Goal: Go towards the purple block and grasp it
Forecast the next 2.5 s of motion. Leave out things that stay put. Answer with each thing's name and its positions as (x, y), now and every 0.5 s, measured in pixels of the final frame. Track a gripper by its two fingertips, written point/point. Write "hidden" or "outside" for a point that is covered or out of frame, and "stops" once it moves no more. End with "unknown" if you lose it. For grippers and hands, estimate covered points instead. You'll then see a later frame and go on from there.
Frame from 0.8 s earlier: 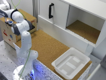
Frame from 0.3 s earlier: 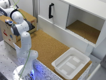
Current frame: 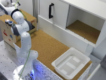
gripper: (9, 11)/(7, 11) (17, 9)/(12, 11) (23, 10)/(18, 13) (27, 14)/(22, 16) (28, 16)/(23, 18) (28, 17)/(23, 19)

